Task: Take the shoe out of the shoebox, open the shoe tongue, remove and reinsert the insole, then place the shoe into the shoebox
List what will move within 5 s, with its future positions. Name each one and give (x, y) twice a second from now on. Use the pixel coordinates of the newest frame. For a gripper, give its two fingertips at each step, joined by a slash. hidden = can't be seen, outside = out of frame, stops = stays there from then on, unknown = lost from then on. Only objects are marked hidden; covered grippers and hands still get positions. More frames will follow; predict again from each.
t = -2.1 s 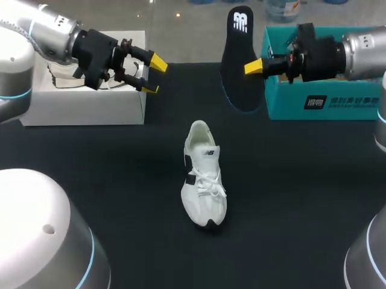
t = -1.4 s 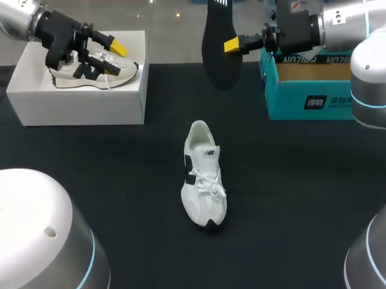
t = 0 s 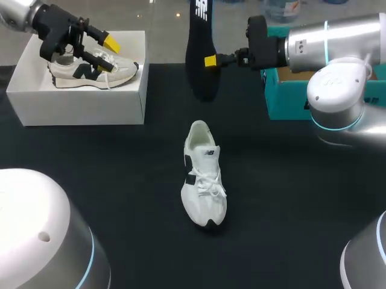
black insole: (202, 49) (194, 68) (193, 69) (191, 82) (187, 94) (185, 99) (185, 93) (186, 105) (191, 87) (200, 82) (204, 89)
robot's right gripper: (206, 61)/(207, 61) (197, 81)/(197, 81) (195, 82)/(196, 83) (194, 97)/(195, 97) (189, 109)/(190, 109) (187, 111)/(188, 111) (187, 106)/(188, 106) (188, 116)/(189, 116) (193, 102)/(194, 101) (203, 96)/(204, 96) (207, 101)/(208, 101)

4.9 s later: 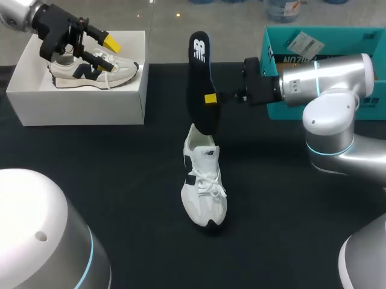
black insole: (203, 86) (207, 101) (210, 105) (210, 101) (209, 95) (201, 95) (201, 106) (202, 119) (203, 124) (203, 126) (204, 128)
robot's right gripper: (205, 100)/(206, 100) (212, 112)/(213, 112) (213, 112)/(214, 112) (215, 111)/(215, 111) (214, 104)/(214, 104) (204, 108)/(205, 107) (202, 120)/(203, 120) (204, 132)/(204, 132) (204, 145)/(205, 144) (204, 142)/(207, 141) (208, 132)/(211, 130)

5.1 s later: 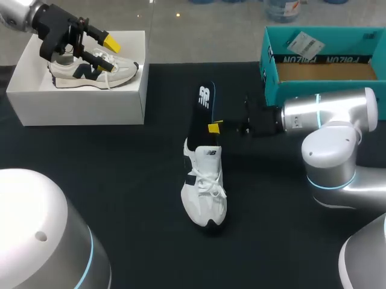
black insole: (204, 129) (202, 131) (201, 137) (201, 145) (201, 146) (201, 151) (201, 161) (201, 163) (201, 164) (201, 167) (202, 171)
robot's right gripper: (209, 129)/(211, 128) (209, 126)/(209, 126) (207, 136)/(207, 136) (207, 145)/(208, 144) (205, 132)/(207, 130) (202, 131)/(202, 131) (201, 145)/(201, 145) (198, 141)/(201, 139) (199, 132)/(199, 132) (198, 142)/(198, 142) (197, 142)/(199, 141)

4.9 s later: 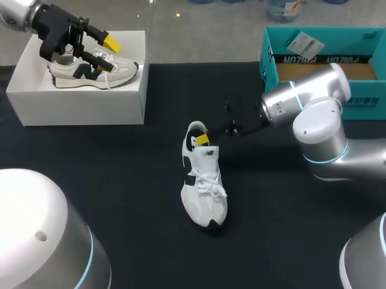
black insole: (202, 170) (202, 172) (202, 173) (203, 176) (205, 177) stops
robot's right gripper: (198, 142)/(198, 142) (198, 138)/(199, 138) (197, 143)/(198, 143) (196, 140)/(199, 139) (196, 132)/(207, 128) (205, 129)/(214, 129) (209, 128)/(209, 128) (203, 130)/(203, 130) (195, 136)/(195, 136) (195, 143)/(195, 143) (196, 146)/(196, 146)

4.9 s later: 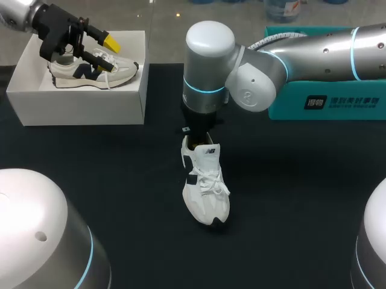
robot's right gripper: (195, 147)/(195, 147) (199, 144)/(199, 144) (198, 149)/(198, 149) (199, 150)/(199, 150) (199, 157)/(199, 157) (203, 155)/(203, 155) (201, 158)/(206, 157) (190, 160)/(218, 158) (188, 162)/(219, 159) (186, 167)/(215, 165) (204, 167)/(209, 167)

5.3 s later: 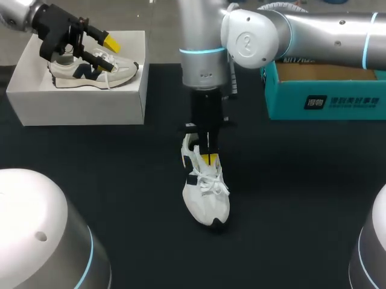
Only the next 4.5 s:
robot's right gripper: (209, 166)/(209, 166) (210, 165)/(210, 165) (212, 161)/(212, 161) (210, 152)/(210, 152) (207, 135)/(207, 135) (208, 126)/(208, 126) (210, 122)/(210, 122) (197, 119)/(197, 119) (198, 127)/(197, 113) (197, 134)/(194, 115)

